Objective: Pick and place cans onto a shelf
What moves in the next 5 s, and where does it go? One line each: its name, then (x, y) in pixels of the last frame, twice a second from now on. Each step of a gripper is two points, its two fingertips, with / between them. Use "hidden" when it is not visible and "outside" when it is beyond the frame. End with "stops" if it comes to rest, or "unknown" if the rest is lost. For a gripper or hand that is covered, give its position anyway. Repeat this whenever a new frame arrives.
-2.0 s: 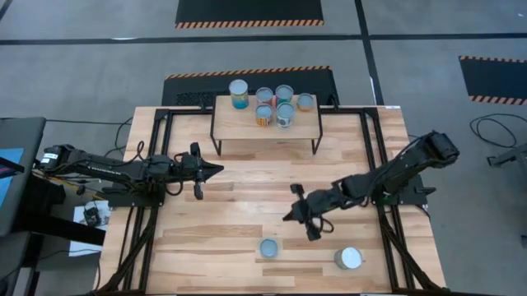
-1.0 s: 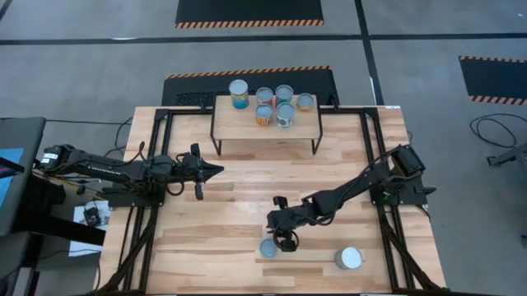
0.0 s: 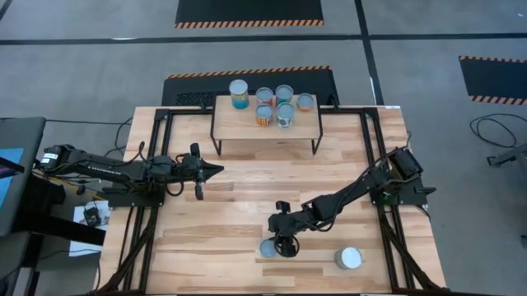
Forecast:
short blue can: (268, 247) (266, 250) (267, 247) (275, 225) (286, 186) (298, 146) (305, 123) stops
robot's right gripper: (270, 241)/(269, 231) (268, 242)/(267, 234) (264, 243)/(263, 239) (271, 219)/(271, 218) (305, 127)/(305, 126) (310, 114)/(310, 113) (306, 116)/(307, 115) (307, 115)/(311, 111) (313, 107)/(318, 102) (323, 117)/(324, 116) (328, 158)/(328, 158)

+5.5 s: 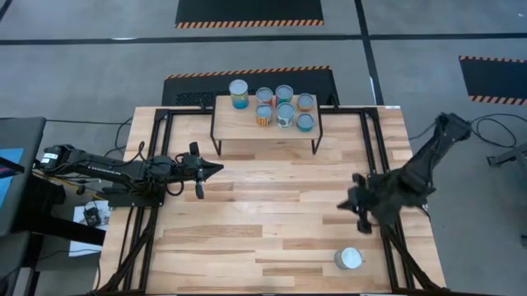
tall yellow and blue can: (348, 258) (348, 258) (348, 258) (348, 258) (347, 258) (339, 257) (332, 255) (300, 226) (276, 205) (265, 194) (264, 191)
robot's right gripper: (338, 207)/(338, 207) (363, 243)/(364, 236) (357, 246)/(359, 237) (355, 246)/(357, 239) (356, 250)/(357, 241) (353, 248)/(354, 241) (341, 245)/(341, 244) (308, 213)/(308, 213) (282, 195)/(282, 195) (271, 182)/(271, 182) (271, 180)/(272, 178)

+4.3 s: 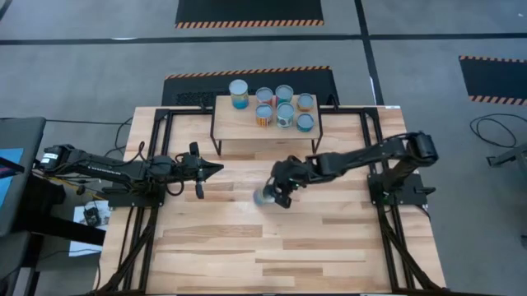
tall yellow and blue can: (265, 195) (265, 192) (264, 191) (264, 192) (264, 192) (264, 192) (264, 192) (264, 192) (264, 191) (262, 188) (251, 170)
robot's left gripper: (224, 166)/(224, 166) (224, 166)/(224, 167) (224, 166)/(224, 166) (224, 172)/(224, 172) (233, 173)/(233, 173) (259, 192)/(259, 193) (269, 200)/(270, 205) (268, 193)/(269, 198) (268, 192)/(268, 197) (267, 196)/(267, 196) (254, 178)/(254, 178)
robot's right gripper: (273, 186)/(273, 186) (271, 180)/(272, 179) (268, 180)/(270, 175) (291, 177)/(291, 176) (310, 182)/(310, 182) (320, 179)/(320, 178) stops

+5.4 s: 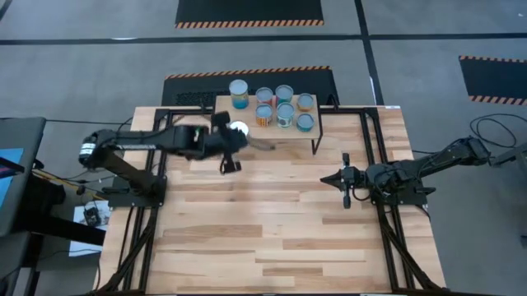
tall yellow and blue can: (239, 135) (239, 124) (240, 113) stops
robot's left gripper: (242, 139)/(242, 139) (242, 120)/(242, 120) (240, 115)/(240, 115) (242, 114)/(242, 114) (244, 113)/(244, 113) (245, 110)/(245, 110) (244, 107)/(245, 110) (245, 89)/(246, 91) (239, 82)/(239, 82) (238, 87)/(238, 87) (241, 89)/(241, 89)

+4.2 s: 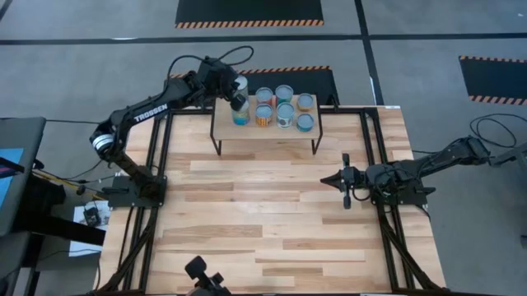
robot's left gripper: (239, 84)/(239, 84) (240, 88)/(240, 88) (240, 88)/(240, 88) (236, 85)/(236, 85) (240, 88)/(240, 88) (241, 88)/(241, 88) (255, 96)/(255, 96) (233, 144)/(233, 144) (215, 161)/(215, 161) (205, 163)/(205, 163) (206, 161)/(206, 161)
robot's right gripper: (321, 181)/(321, 181) (321, 181)/(321, 181) (321, 181)/(321, 181) (321, 181)/(321, 181) (321, 181)/(321, 181) (321, 181)/(321, 180) (321, 181)/(321, 180) (324, 178)/(324, 177) (336, 168)/(336, 167) (333, 167)/(333, 166) (333, 154)/(333, 154)

